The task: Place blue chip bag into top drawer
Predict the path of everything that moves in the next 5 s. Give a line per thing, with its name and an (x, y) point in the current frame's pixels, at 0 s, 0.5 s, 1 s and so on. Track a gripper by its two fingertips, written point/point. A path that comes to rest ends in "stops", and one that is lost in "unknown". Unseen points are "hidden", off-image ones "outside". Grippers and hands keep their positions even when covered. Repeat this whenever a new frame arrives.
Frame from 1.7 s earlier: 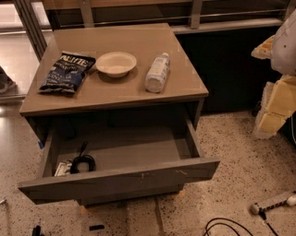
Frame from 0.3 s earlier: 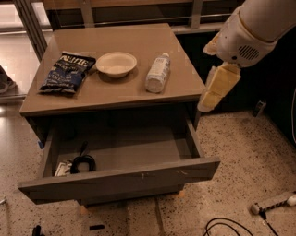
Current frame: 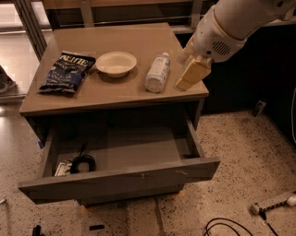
robot gripper with yellow fingers: (179, 88)/(179, 60) (180, 79)/(178, 69) (166, 65)/(164, 61) (138, 49)/(135, 45) (109, 41)/(107, 37) (90, 41)/(88, 37) (75, 51)/(73, 47) (67, 59)/(64, 55) (68, 69)/(65, 50) (70, 79)/(66, 45) (72, 82)/(68, 51)

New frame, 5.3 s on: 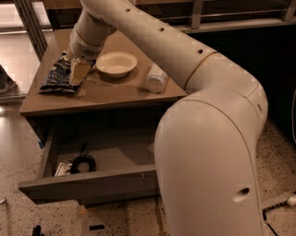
blue chip bag: (67, 73) (67, 73) (68, 73) (67, 74) (67, 77) (67, 78) (67, 78) (62, 82) (62, 85) (63, 88) (60, 92)
robot gripper with yellow fingers: (74, 84)/(68, 55) (75, 87)/(69, 61) (73, 91)/(68, 67) (70, 92)/(65, 70) (68, 88)/(64, 77) (67, 86)/(64, 80) (66, 86)/(63, 80) (60, 83)/(58, 78) (59, 83)/(56, 77) (60, 83)/(56, 78) (56, 83)/(52, 79)

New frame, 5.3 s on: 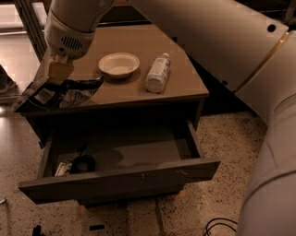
blue chip bag: (57, 94) (55, 107) (57, 124) (73, 134) (82, 139) (95, 139) (108, 140) (118, 141) (123, 143) stops
robot gripper with yellow fingers: (53, 83)/(49, 79) (46, 94)/(41, 89) (45, 111)/(39, 105) (64, 125)/(60, 119) (77, 132)/(73, 126) (91, 133)/(88, 128) (107, 135)/(103, 130) (119, 137)/(115, 132) (125, 139)/(120, 134) (127, 141)/(122, 136) (128, 141)/(123, 136)

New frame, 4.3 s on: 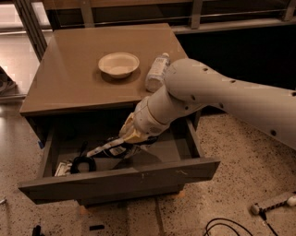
blue chip bag: (124, 144) (124, 144) (124, 142) (124, 140) (123, 138) (123, 138) (124, 138) (125, 139) (126, 139) (127, 140) (128, 142)
robot gripper with yellow fingers: (127, 141)/(122, 136) (128, 141)/(123, 136) (128, 140)/(123, 135) (128, 139)/(124, 134) (128, 139)/(124, 135) (130, 142)/(126, 137) (131, 143)/(128, 138) (131, 144)/(129, 139) (132, 145)/(129, 139) (133, 147)/(130, 137) (135, 152)/(128, 130)

